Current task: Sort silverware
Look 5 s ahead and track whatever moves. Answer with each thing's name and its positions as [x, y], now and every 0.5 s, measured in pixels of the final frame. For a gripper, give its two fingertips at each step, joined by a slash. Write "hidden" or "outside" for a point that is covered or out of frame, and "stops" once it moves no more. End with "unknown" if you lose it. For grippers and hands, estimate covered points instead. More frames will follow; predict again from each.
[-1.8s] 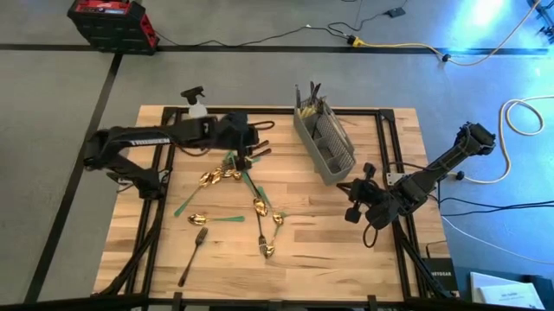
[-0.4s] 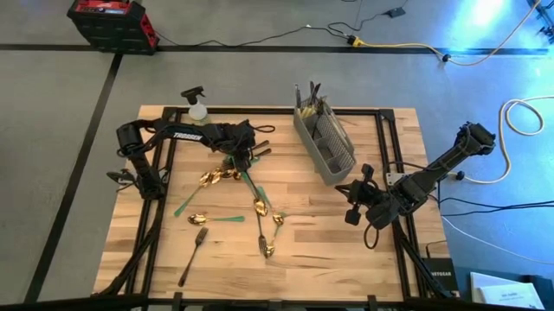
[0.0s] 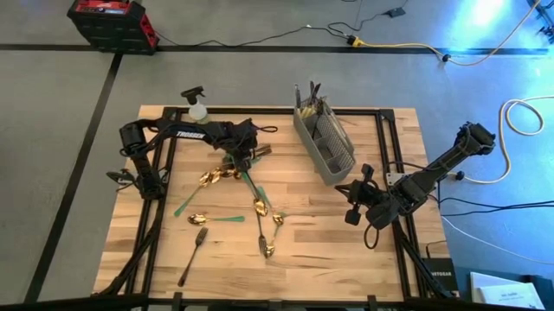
dark metal fork: [247, 154] [262, 138] [282, 122] [298, 114] [307, 110] [309, 112] stops
dark metal fork: [248, 177] [257, 176] [274, 182] stops
small green-handled gold spoon: [241, 167] [254, 162] [264, 165] stops
small green-handled gold spoon: [234, 163] [248, 157] [265, 177] stops
robot's left gripper: [245, 153]/[245, 154] [260, 139]/[260, 139] [277, 124]/[277, 124] [299, 104]/[299, 104] [309, 105]/[309, 105] [312, 108]/[312, 108] [314, 111]/[311, 111] [301, 103]/[298, 105] [263, 142]/[263, 146] [275, 169]/[276, 173] [276, 174]/[279, 179]
robot's right gripper: [335, 188]/[335, 188] [335, 188]/[335, 188] [335, 188]/[335, 188] [335, 188]/[335, 188] [336, 188]/[336, 188] [336, 189]/[336, 189] [334, 197]/[334, 197] stops

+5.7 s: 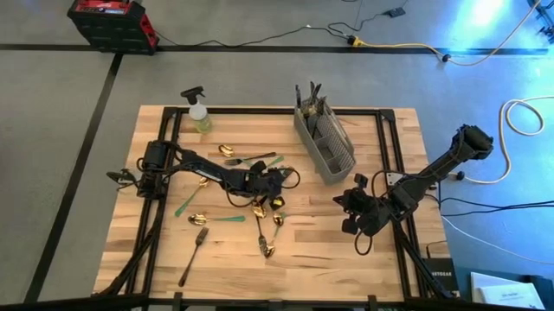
dark metal fork: [276, 183] [287, 175] [310, 126] [318, 114] [321, 112] [316, 112] [314, 114] stops
robot's left gripper: [278, 179]/[280, 183] [297, 172]/[297, 172] [315, 129]/[315, 129] [321, 110]/[321, 110] [327, 112]/[328, 112] [324, 108]/[327, 111] [320, 100]/[325, 106] [290, 124]/[296, 130] [247, 153]/[251, 159] [256, 149]/[258, 155] [253, 155]/[254, 161]

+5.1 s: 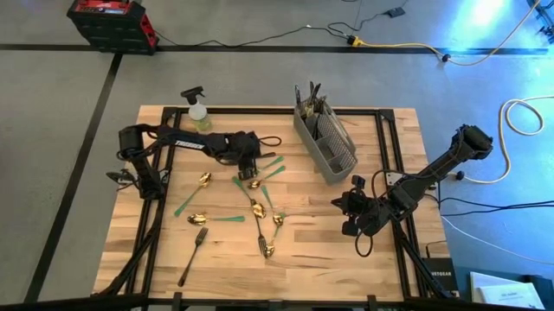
dark metal fork: [250, 158] [248, 157] [267, 152] [290, 145] [310, 124] [313, 116] stops
large green-handled gold spoon: [240, 158] [239, 159] hidden hidden [278, 130] stops
robot's left gripper: [250, 155]/[251, 161] [248, 158]/[248, 158] [268, 152]/[268, 152] [287, 140]/[287, 140] [305, 108]/[305, 108] [309, 108]/[309, 108] [306, 104]/[306, 104] [312, 107]/[308, 108] [296, 83]/[294, 86] [273, 127]/[274, 132] [252, 143]/[254, 149]
robot's right gripper: [332, 203]/[332, 203] [332, 203]/[332, 203] [332, 203]/[332, 203] [332, 203]/[332, 203] [332, 203]/[332, 203] [332, 205]/[332, 205] [332, 204]/[332, 204] [332, 204]/[332, 204] [332, 204]/[332, 204] [327, 201]/[327, 201] [308, 198]/[308, 196]

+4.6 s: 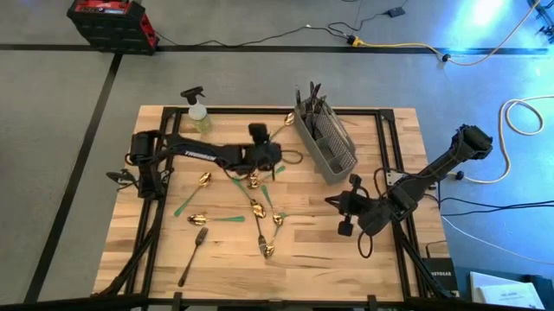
robot's left gripper: [269, 134]/[270, 139] [250, 149]/[253, 155] [244, 196]/[243, 201] [239, 212]/[238, 217] [236, 219]/[235, 224] [236, 217]/[235, 222] stops
robot's right gripper: [325, 200]/[325, 200] [301, 196]/[302, 193] [271, 214]/[268, 205] [276, 232]/[270, 226] [278, 242]/[274, 239] [276, 239]/[272, 235] [280, 235]/[276, 232] [275, 236]/[271, 233] [272, 240]/[268, 237] [274, 237]/[271, 236] [275, 238]/[275, 238]

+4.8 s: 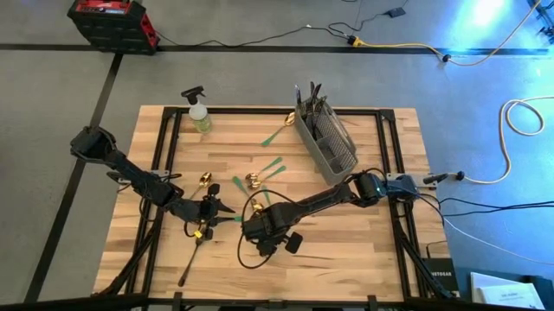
small green-handled gold spoon: hidden hidden [297, 243] [296, 232] [314, 201] [331, 170] [333, 159] [324, 161] [323, 157] [341, 158] [345, 156]
robot's right gripper: [273, 236]/[273, 236] [286, 245]/[286, 245] [298, 248]/[298, 248] [296, 238]/[296, 238] [302, 200]/[302, 200] [325, 154]/[325, 154] [331, 145]/[331, 145] [308, 166]/[308, 166] [320, 158]/[320, 158] [342, 154]/[342, 154] [346, 152]/[346, 152]

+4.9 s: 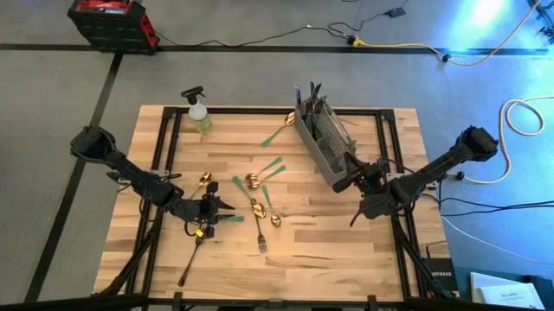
robot's right gripper: [346, 153]/[346, 153] [344, 154]/[344, 154] [340, 155]/[348, 152] [338, 158]/[348, 152] [285, 191]/[287, 179] [277, 199]/[270, 197] [277, 212]/[271, 212] [273, 209]/[268, 209] [273, 211]/[268, 211] [274, 211]/[270, 211] [277, 222]/[277, 222]

